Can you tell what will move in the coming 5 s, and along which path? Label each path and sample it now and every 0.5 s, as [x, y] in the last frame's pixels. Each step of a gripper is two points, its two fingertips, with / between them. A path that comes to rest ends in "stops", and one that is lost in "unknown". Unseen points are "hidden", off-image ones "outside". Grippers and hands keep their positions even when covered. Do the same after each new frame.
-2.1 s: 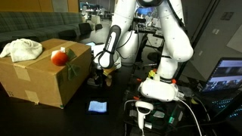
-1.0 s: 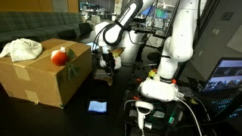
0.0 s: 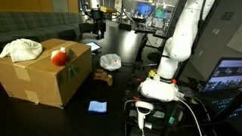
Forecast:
dark rectangular eraser: [91, 36] [81, 35] [72, 34] [64, 36] [65, 41] [66, 45] stops
gripper: [102, 38]/[98, 40] [92, 35]/[88, 37] [83, 36]/[78, 37] [76, 37]/[71, 39] [75, 36]/[67, 39] [71, 33]/[63, 36] [59, 33]/[50, 36] [47, 37]/[33, 39] [38, 43]/[22, 45] [34, 47]/[17, 50] [37, 50]/[22, 55]

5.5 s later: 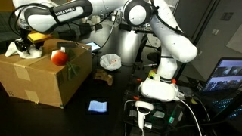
white cloth: [24, 49] [26, 49] [28, 46] [33, 37] [59, 30] [88, 30] [106, 42] [107, 56] [103, 69] [99, 78] [99, 85]
gripper: [37, 51]/[28, 54] [38, 52]/[36, 53] [35, 45]/[33, 46] [40, 27]/[38, 28] [62, 14]/[60, 15] [94, 16]/[93, 16] [110, 30]/[109, 31] [112, 44]/[111, 45] [107, 58]/[107, 59] [102, 68]/[102, 68] [99, 73]/[100, 74]

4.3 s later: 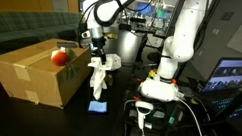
white cloth: [99, 76] [99, 83] [99, 90] [98, 96] stops
gripper: [103, 64]/[104, 65] [100, 72]/[101, 73] [99, 72]/[100, 74] [98, 71]/[99, 73] [98, 77]/[99, 79] [105, 89]/[106, 96] [110, 95]/[110, 105] [110, 99]/[109, 111] [104, 106]/[101, 119] [103, 112]/[97, 126] [104, 115]/[97, 129]

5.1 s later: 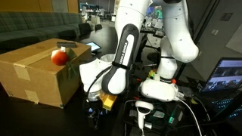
folded blue cloth: [98, 108] [98, 108] [98, 108] [98, 108] [98, 108] [96, 110] [95, 112] [94, 113] [93, 113] [93, 113] [93, 107]
gripper: [104, 115]/[97, 128] [105, 112]/[98, 124] [105, 106]/[97, 117] [103, 102]/[96, 112] [102, 102]/[96, 112] [99, 106]/[94, 116] [97, 108]/[92, 118] [96, 109]/[91, 119] [95, 110]/[92, 117] stops

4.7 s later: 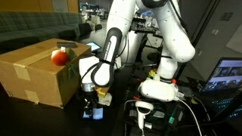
folded blue cloth: [93, 113] [93, 102] [92, 89] [85, 64] [74, 46] [60, 38] [45, 39] [36, 43] [29, 49] [22, 56] [23, 56]
gripper: [95, 111]/[91, 118] [96, 107]/[94, 114] [93, 88]/[89, 95] [89, 61]/[82, 66] [78, 45]/[70, 48] [65, 38]/[57, 40] [50, 40]/[40, 42] [41, 43]/[31, 46] [36, 46]/[25, 47] [35, 45]/[18, 47] [41, 38]/[24, 41]

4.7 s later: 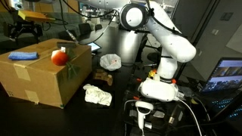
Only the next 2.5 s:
gripper: [36, 43]/[18, 45] [49, 30]/[33, 34] [68, 26]/[56, 30] [80, 37]/[69, 41] [88, 50]/[75, 53] [106, 64]/[96, 69]

